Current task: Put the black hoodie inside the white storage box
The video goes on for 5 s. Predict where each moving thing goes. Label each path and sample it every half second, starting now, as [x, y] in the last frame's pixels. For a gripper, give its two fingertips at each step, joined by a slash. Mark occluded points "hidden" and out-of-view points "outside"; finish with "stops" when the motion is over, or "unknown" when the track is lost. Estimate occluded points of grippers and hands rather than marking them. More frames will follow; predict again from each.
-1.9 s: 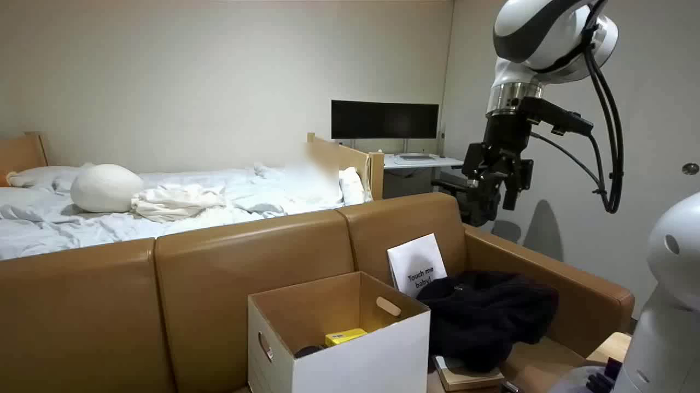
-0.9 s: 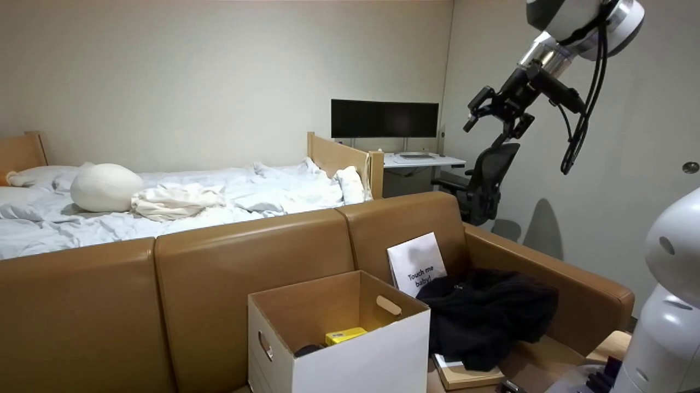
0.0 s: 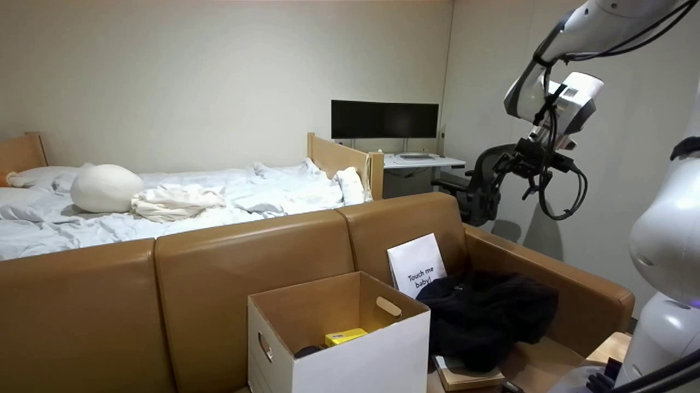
black hoodie: [486, 314] [486, 314] [486, 314] [486, 314] [486, 314] [484, 315] [482, 315] [481, 306] [481, 294] [489, 282] [496, 263]
gripper: [522, 198]/[494, 185] [516, 205]/[489, 192] [507, 243]/[484, 230] [503, 290]/[481, 277] [492, 297]/[474, 289] [486, 291]/[478, 288] [481, 284]/[480, 283] [488, 250]/[487, 249] [502, 228]/[501, 227] [514, 204]/[512, 204] [529, 184]/[528, 184]

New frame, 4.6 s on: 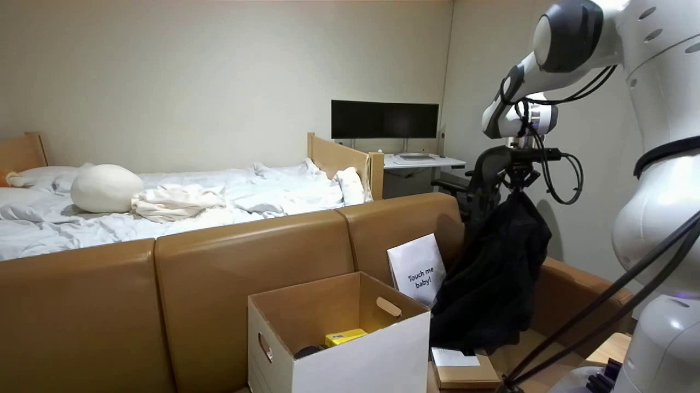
black hoodie: [491, 279] [497, 259] [503, 238] [505, 215] [467, 181] [400, 153] [367, 169] [372, 238] [366, 278] [356, 279] [345, 267]
gripper: [516, 198]/[514, 198] [529, 185]/[528, 184] [523, 169]/[521, 169] [515, 118]/[513, 118] [475, 69]/[474, 70] [412, 17]/[410, 18] [376, 10]/[374, 10] [367, 140]/[366, 141] [345, 211]/[344, 211] [313, 160]/[311, 161] [315, 121]/[314, 122]

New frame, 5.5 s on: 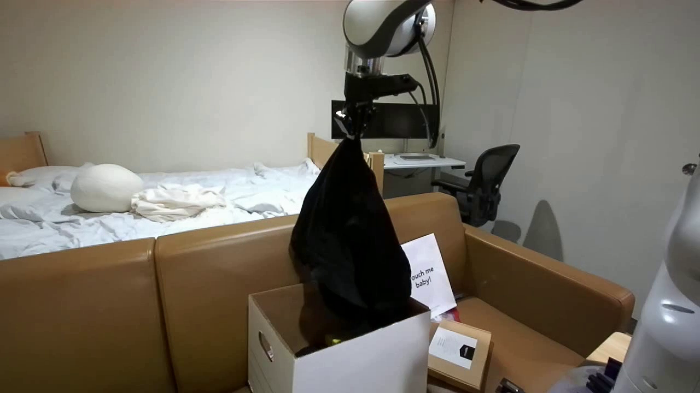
black hoodie: [351, 249] [357, 253] [366, 250] [362, 265] [352, 299] [349, 318] [346, 324] [344, 331] stops
gripper: [355, 147]/[353, 147] [380, 147]/[378, 147] [386, 147]/[385, 148] [375, 161]/[374, 162] [356, 222]/[355, 223] [361, 254]/[360, 255] [362, 262]/[361, 262] [354, 306]/[354, 306] [350, 319]/[350, 319] [351, 305]/[347, 306] [333, 270]/[323, 272]

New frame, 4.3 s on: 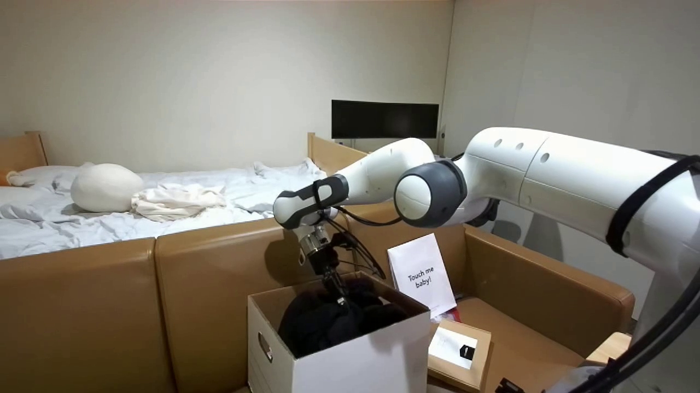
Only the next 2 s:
gripper: [351, 311]/[349, 312] [340, 285]/[333, 286] [319, 235]/[303, 238] [317, 193]/[298, 200] [332, 182]/[314, 191]

